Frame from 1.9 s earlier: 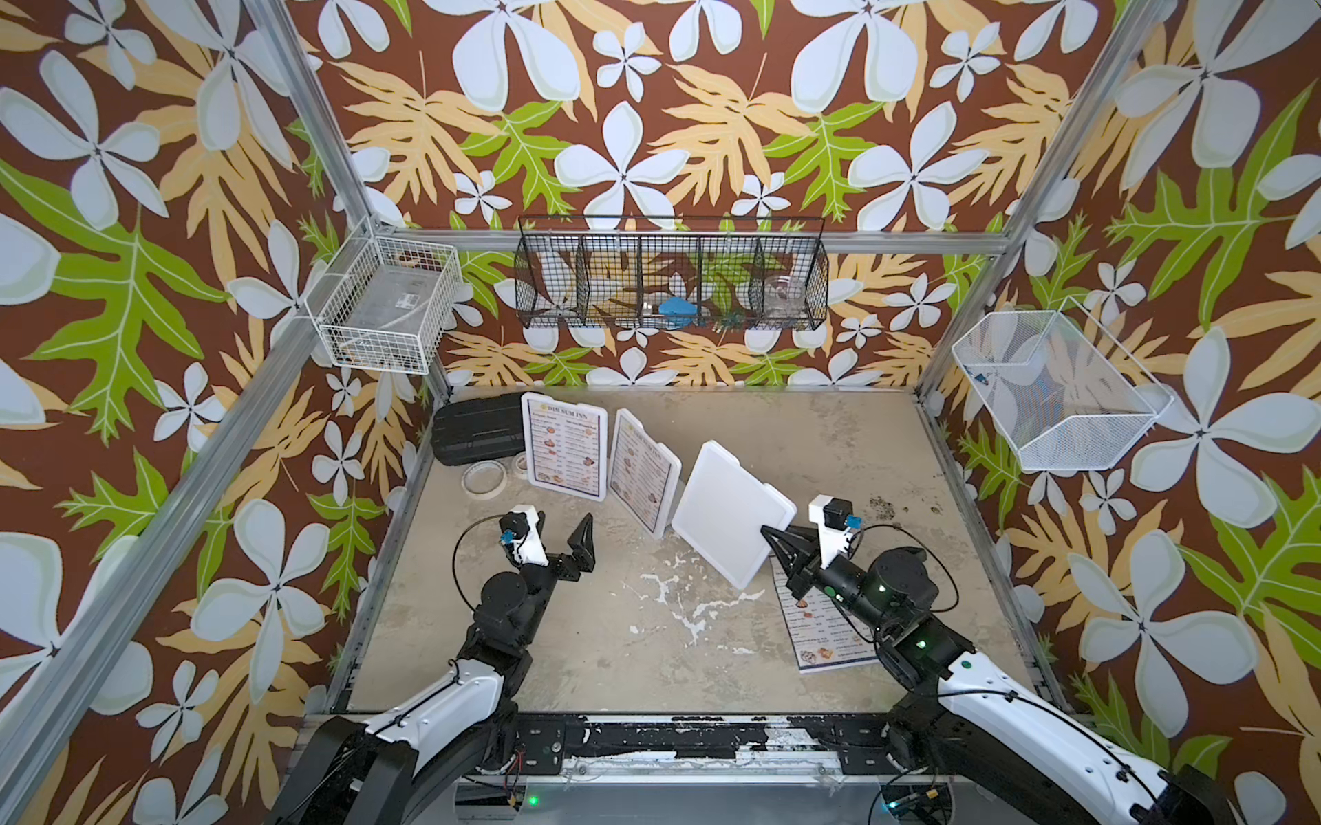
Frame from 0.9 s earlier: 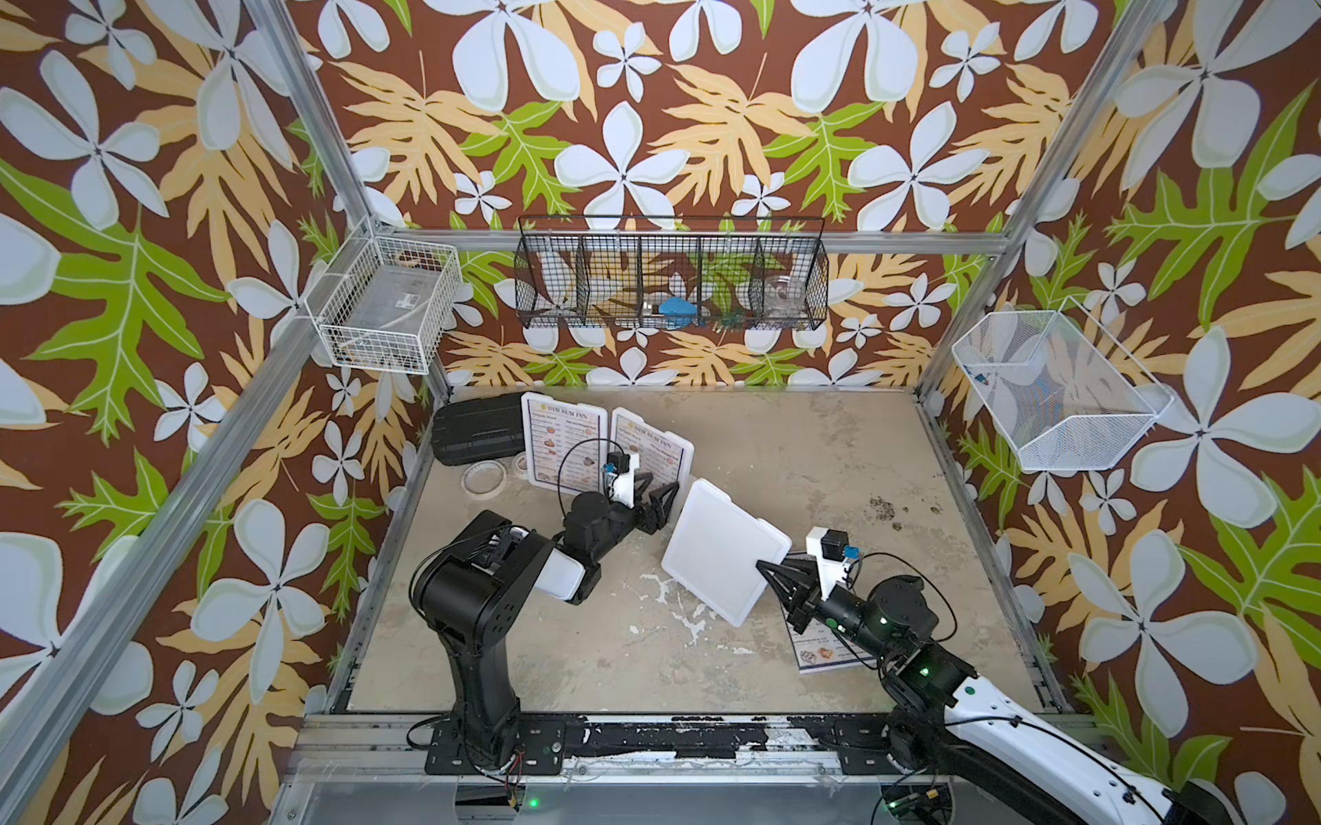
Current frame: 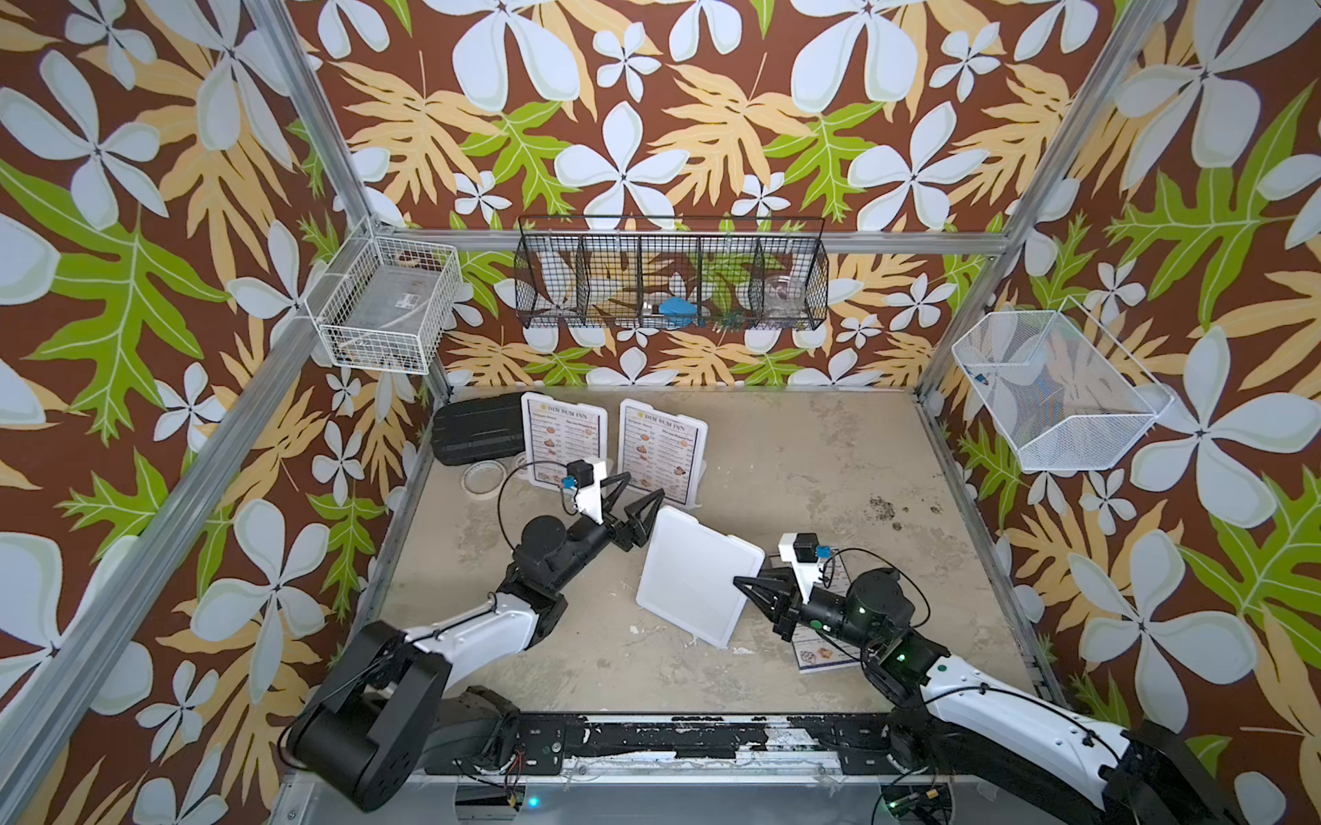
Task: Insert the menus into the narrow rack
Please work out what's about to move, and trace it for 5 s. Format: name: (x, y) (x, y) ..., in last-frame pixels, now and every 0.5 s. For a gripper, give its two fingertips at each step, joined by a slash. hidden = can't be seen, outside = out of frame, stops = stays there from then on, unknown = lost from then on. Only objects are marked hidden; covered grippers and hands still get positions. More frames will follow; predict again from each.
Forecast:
robot's left gripper: (630, 475)/(662, 492) (564, 481)/(604, 482) (565, 471)/(601, 468) (590, 454)/(620, 453) (602, 443)/(629, 442) (609, 449)/(633, 452) (654, 445)/(677, 456) (688, 446)/(707, 457) (677, 447)/(699, 458) (596, 489)/(633, 499) (599, 540)/(629, 559)
robot's right gripper: (734, 580)/(737, 575) (715, 582)/(717, 577) (717, 568)/(727, 553) (724, 557)/(739, 537) (740, 551)/(760, 531) (747, 551)/(769, 532) (749, 552)/(771, 534) (751, 552)/(773, 534) (758, 545)/(785, 529) (757, 558)/(788, 541) (736, 580)/(762, 560)

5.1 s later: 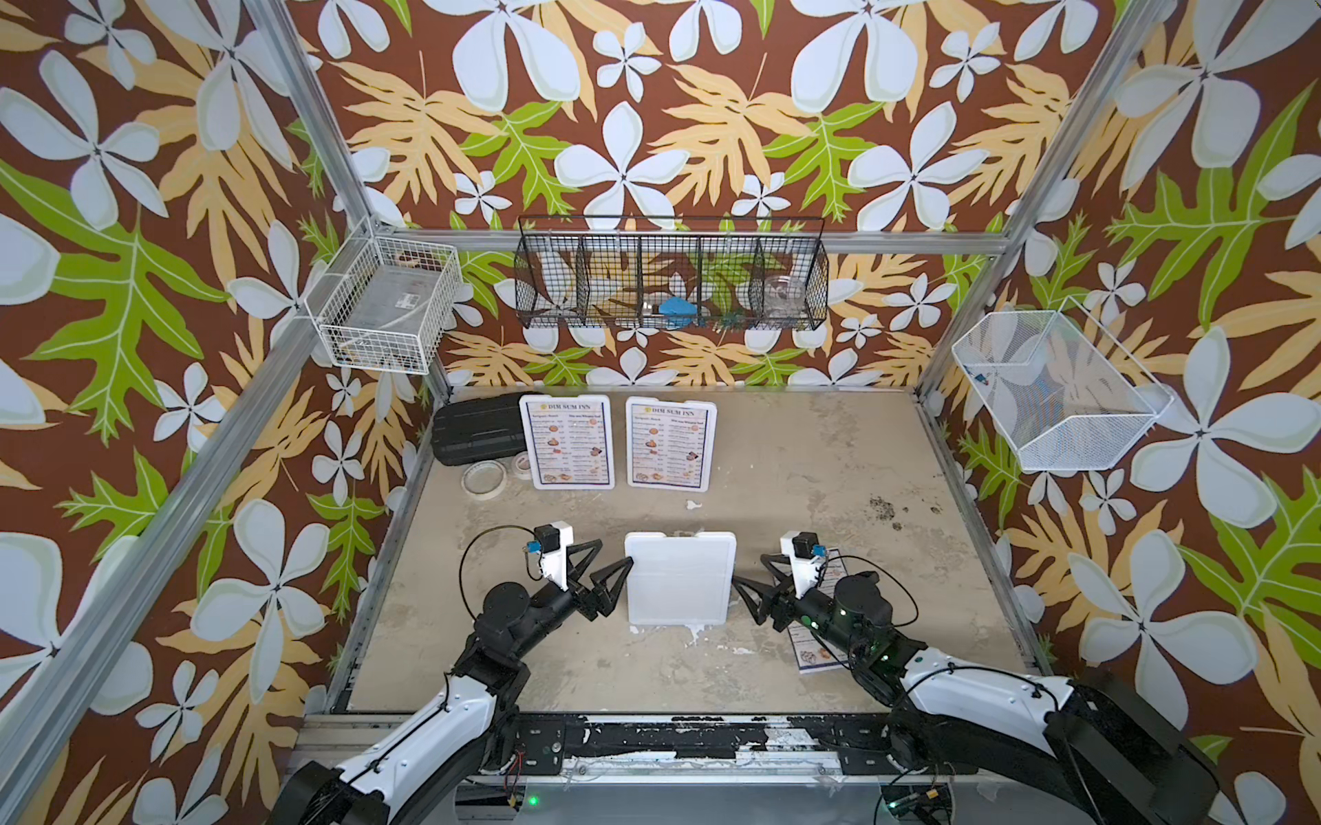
empty white menu holder: (679, 580) (671, 571) (669, 568) (667, 564) (666, 557) (665, 549) (662, 541) (660, 532) stops
robot's left gripper: (602, 543)/(631, 561) (599, 540)/(630, 551) (595, 531)/(628, 538) (592, 529)/(625, 537) (593, 530)/(626, 539) (596, 528)/(630, 536) (592, 516)/(625, 521) (559, 511)/(599, 510) (559, 523)/(592, 525) (646, 568)/(682, 571) (685, 587)/(723, 589)
robot's right gripper: (733, 579)/(760, 560) (728, 577)/(753, 561) (713, 561)/(737, 550) (734, 588)/(761, 565) (702, 605)/(733, 579) (687, 567)/(717, 550) (680, 545)/(709, 532) (694, 539)/(730, 522) (753, 538)/(799, 530) (818, 528)/(864, 543) (838, 538)/(877, 566)

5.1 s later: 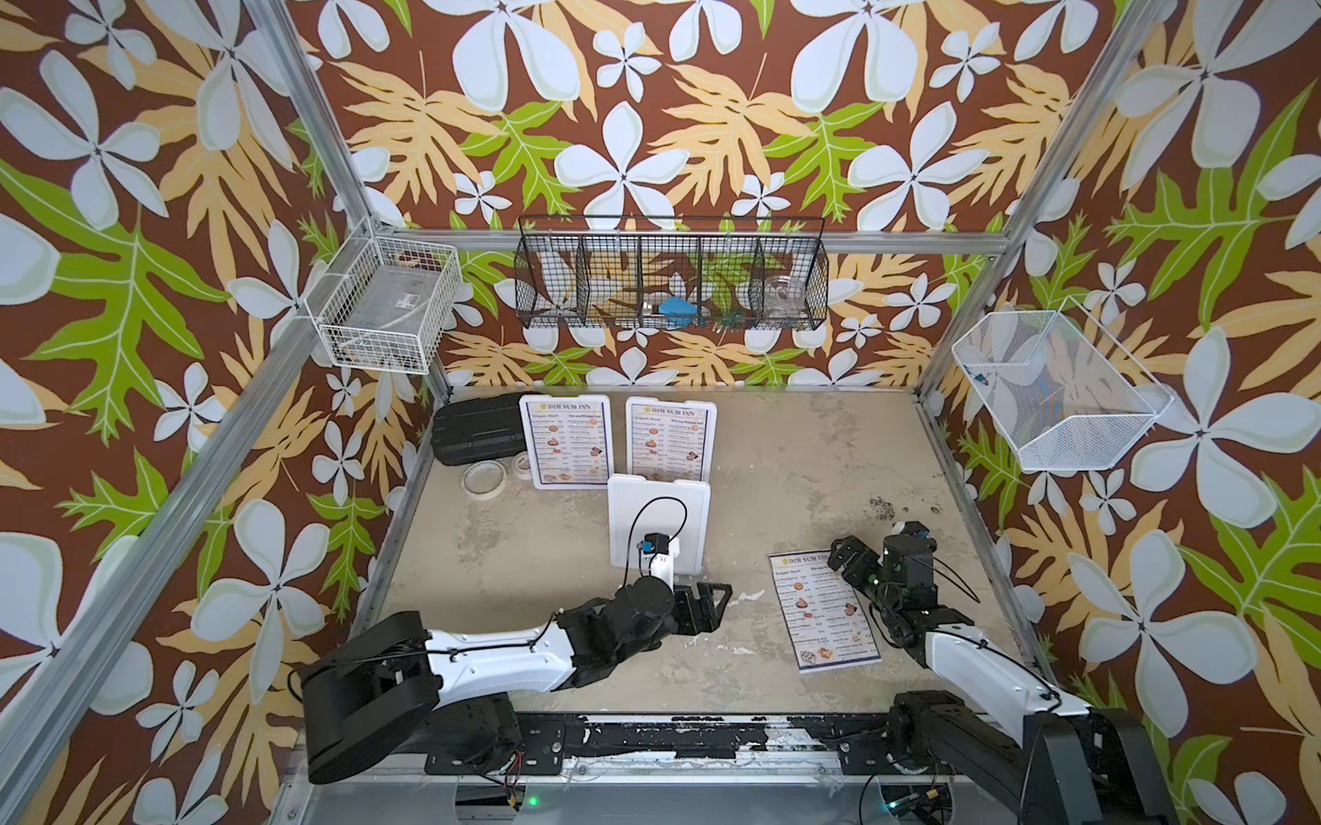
dim sum menu sheet: (824, 608) (824, 608) (822, 610) (819, 610) (813, 613) (799, 614) (781, 598) (764, 578) (745, 574) (734, 568) (737, 561)
robot's left gripper: (691, 590)/(730, 590) (728, 594)/(765, 588) (755, 591)/(786, 585) (763, 575)/(789, 569) (766, 574)/(779, 571) (766, 576)/(768, 576) (768, 547)/(769, 547) (759, 538)/(760, 539) (721, 541)/(721, 542) stops
robot's right gripper: (835, 544)/(873, 574) (825, 547)/(860, 574) (809, 557)/(845, 581) (804, 556)/(839, 579) (801, 558)/(833, 579) (803, 558)/(836, 578) (819, 519)/(850, 527) (797, 533)/(828, 520) (787, 577)/(799, 537) (765, 572)/(762, 539) (757, 575)/(753, 559)

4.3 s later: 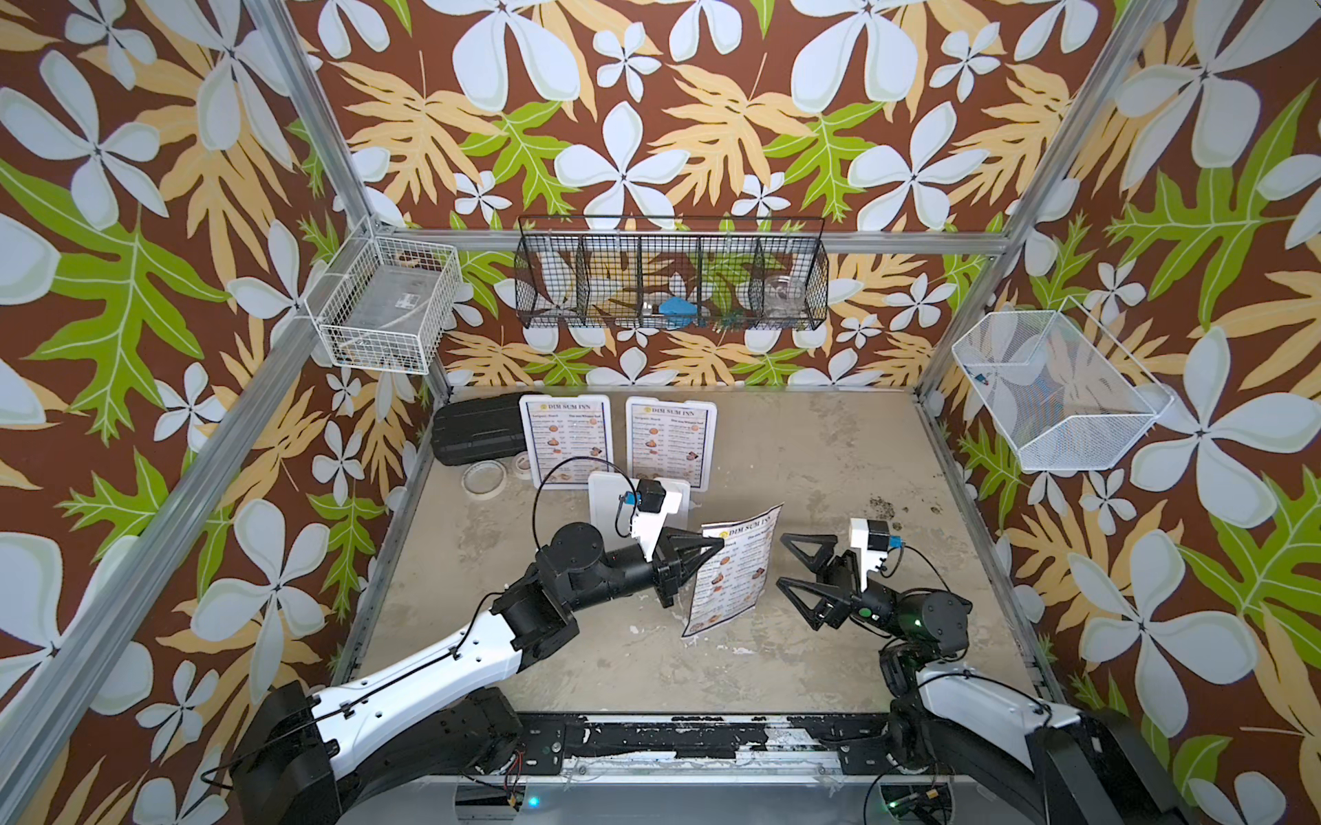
dim sum menu sheet: (733, 571) (736, 564) (739, 557) (739, 542) (727, 501) (700, 481) (688, 466) (690, 459) (698, 450) (690, 433) (680, 414)
robot's left gripper: (722, 541)/(723, 543) (719, 541)/(720, 543) (716, 537)/(717, 539) (660, 508)/(686, 525) (621, 500)/(649, 519) (616, 492)/(638, 514) (627, 495)/(635, 504) (634, 487)/(635, 488) (636, 488)/(636, 489) (620, 470)/(632, 480) (597, 447)/(613, 460)
robot's right gripper: (779, 579)/(782, 539) (756, 579)/(749, 550) (754, 566)/(753, 562) (762, 535)/(762, 534) (744, 496)/(744, 495) (712, 469)/(712, 468) (704, 461)/(704, 460) (707, 463)/(706, 457) (708, 464)/(710, 459) (701, 449)/(701, 448) (694, 425)/(695, 424)

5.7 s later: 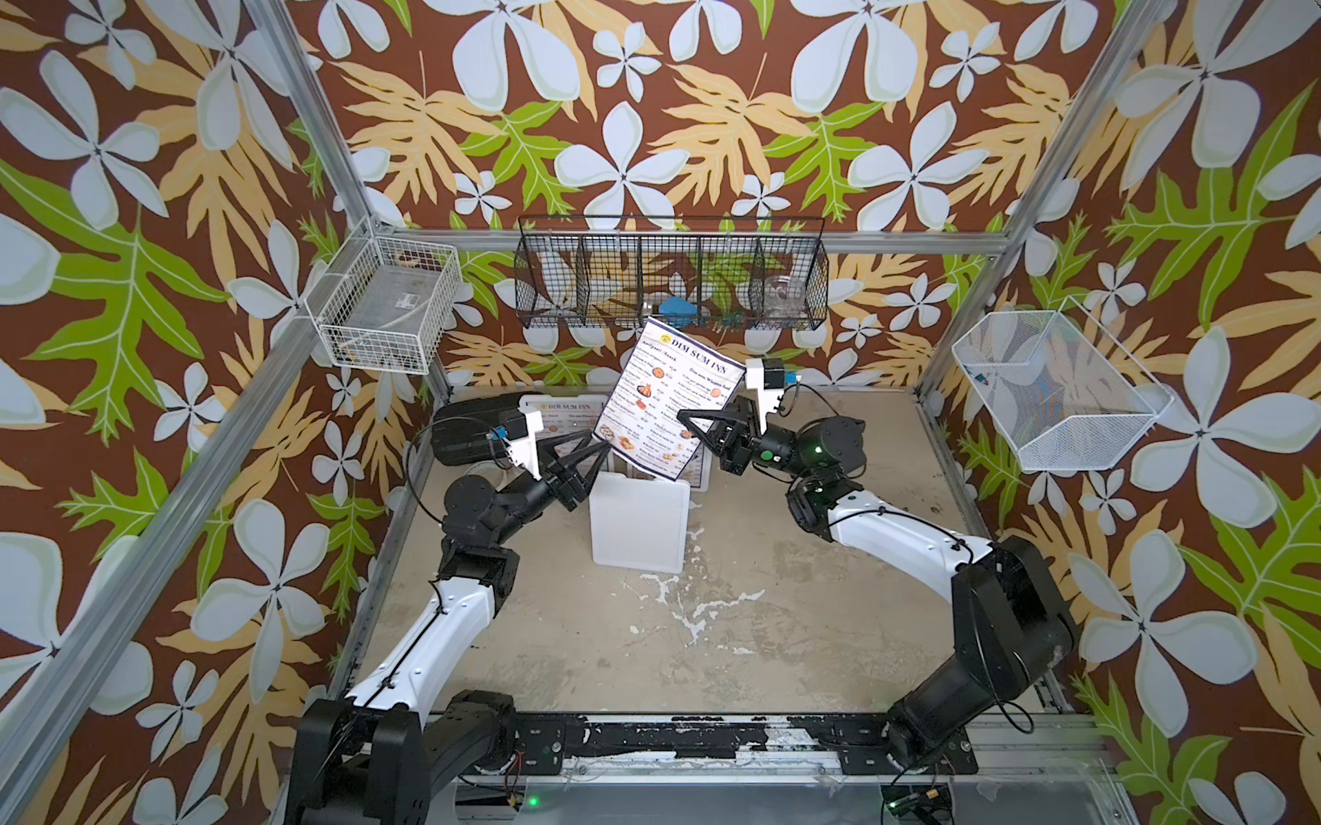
empty white menu holder: (640, 524) (640, 524) (640, 524) (655, 528) (670, 532) stops
dim sum menu sheet: (669, 398) (663, 400) (675, 398) (684, 400) (694, 401) (703, 402) (711, 402) (713, 404) (704, 407) (696, 410) (692, 412)
robot's left gripper: (590, 432)/(607, 444) (595, 437)/(601, 442) (568, 464)/(598, 474) (584, 483)/(610, 494) (624, 498)/(644, 514) (620, 491)/(643, 504) (609, 484)/(636, 496) (599, 441)/(620, 459) (614, 431)/(628, 448) (623, 432)/(632, 448) (632, 435)/(635, 439)
robot's right gripper: (679, 414)/(679, 413) (673, 412)/(673, 411) (687, 410)/(687, 409) (698, 412)/(699, 411) (701, 415)/(702, 414) (716, 411)/(716, 410) (723, 411)/(723, 411) (724, 418)/(724, 417) (710, 421)/(710, 420) stops

